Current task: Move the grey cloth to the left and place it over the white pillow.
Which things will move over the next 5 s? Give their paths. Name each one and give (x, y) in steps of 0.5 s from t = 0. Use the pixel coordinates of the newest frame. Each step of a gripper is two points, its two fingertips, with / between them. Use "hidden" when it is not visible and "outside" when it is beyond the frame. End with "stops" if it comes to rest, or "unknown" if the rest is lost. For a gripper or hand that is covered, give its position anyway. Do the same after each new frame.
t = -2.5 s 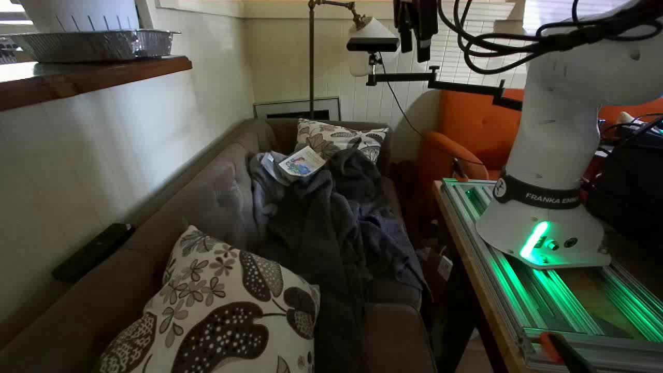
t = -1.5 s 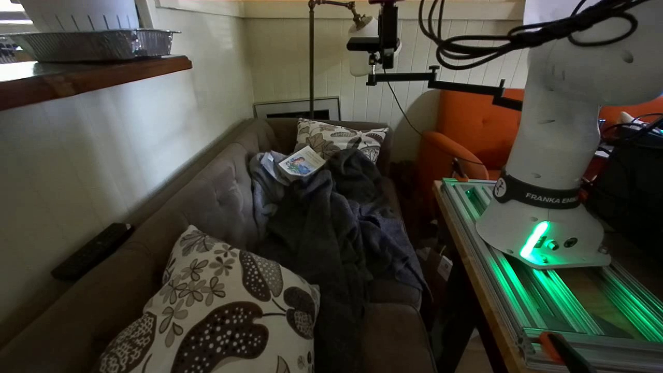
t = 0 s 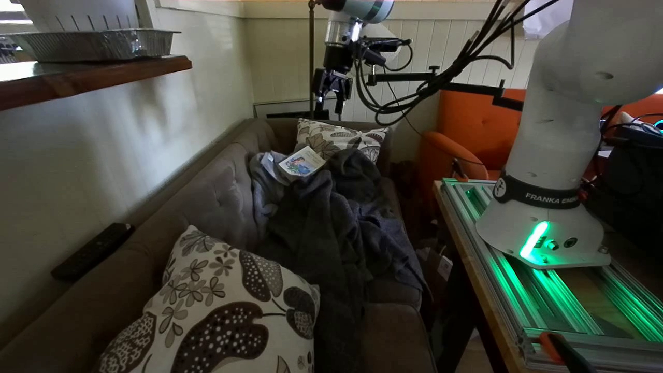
gripper: (338, 114)/(320, 112) (314, 136)/(292, 131) (307, 151)/(284, 146) (310, 154)/(288, 149) (320, 167)/(297, 163) (332, 172)/(312, 167) (335, 179)/(318, 176) (329, 183)/(323, 182) (321, 185)/(321, 185) (299, 187)/(298, 187) (286, 196)/(285, 196)

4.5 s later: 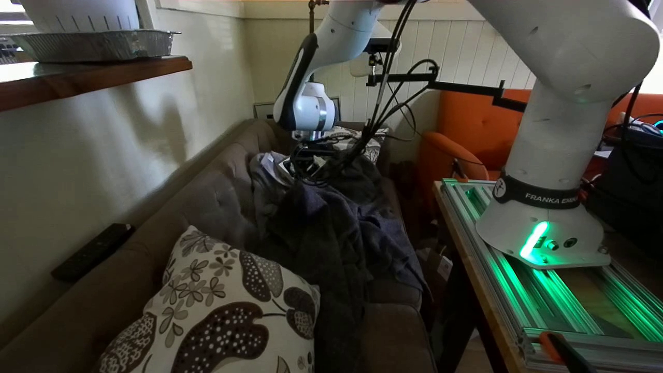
grey cloth: (336, 239) (334, 240) (334, 240) (324, 239) (314, 238) (303, 236) (266, 227) (229, 219) (203, 217) (206, 235) (205, 266)
gripper: (300, 186)/(299, 186) (286, 195)/(285, 195) (287, 197)/(286, 197) (259, 187)/(258, 187) (223, 163)/(222, 164) (214, 148)/(213, 148) (170, 118)/(170, 119) (45, 52)/(44, 54) outside outside outside

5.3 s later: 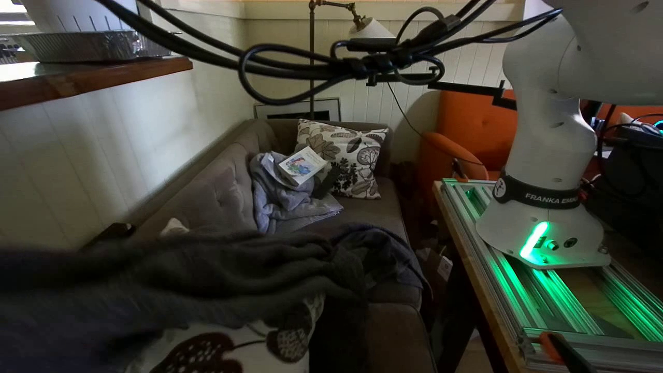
grey cloth: (202, 289) (269, 297) stops
white floral pillow: (208, 315) (224, 326) stops
gripper: outside outside outside/(15, 129) (175, 189)/(179, 222) (211, 207)/(214, 240) (223, 209)/(218, 235) (298, 219)/(288, 232) (318, 227)/(307, 238) (325, 206)/(308, 212) (353, 214)/(331, 216) (350, 223)/(326, 225)

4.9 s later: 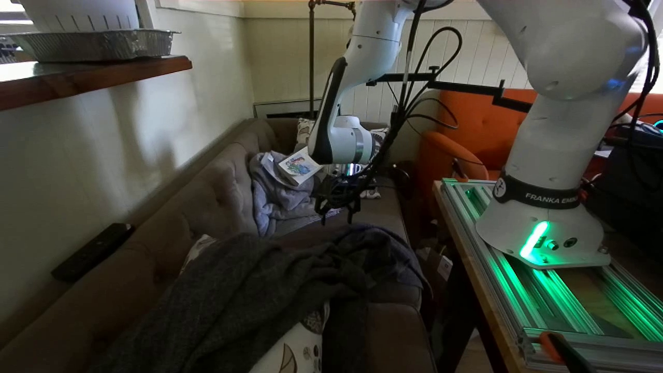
grey cloth: (269, 297) (269, 297) (269, 297) (269, 297) (266, 296) (261, 297) (256, 297) (254, 297) stops
gripper: (349, 223)/(325, 225) (363, 223)/(339, 224) (375, 229)/(358, 229) (361, 232)/(357, 232) (344, 232)/(343, 232) (309, 214)/(307, 213) (301, 220)/(300, 220) (292, 208)/(291, 208) (292, 203)/(290, 204) (302, 219)/(301, 220) (289, 217)/(287, 219)

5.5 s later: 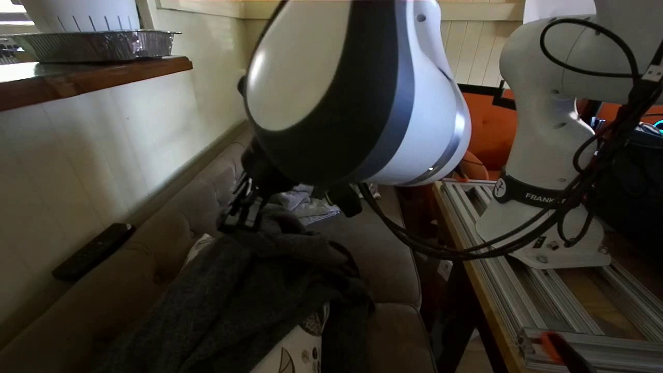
grey cloth: (248, 294) (242, 293) (236, 295) (214, 297) (187, 303) (190, 311) (202, 312) (225, 311) (238, 310) stops
gripper: (224, 226)/(223, 229) (135, 238)/(135, 242) (138, 246)/(139, 250) (31, 289)/(34, 294) outside outside outside outside outside outside outside

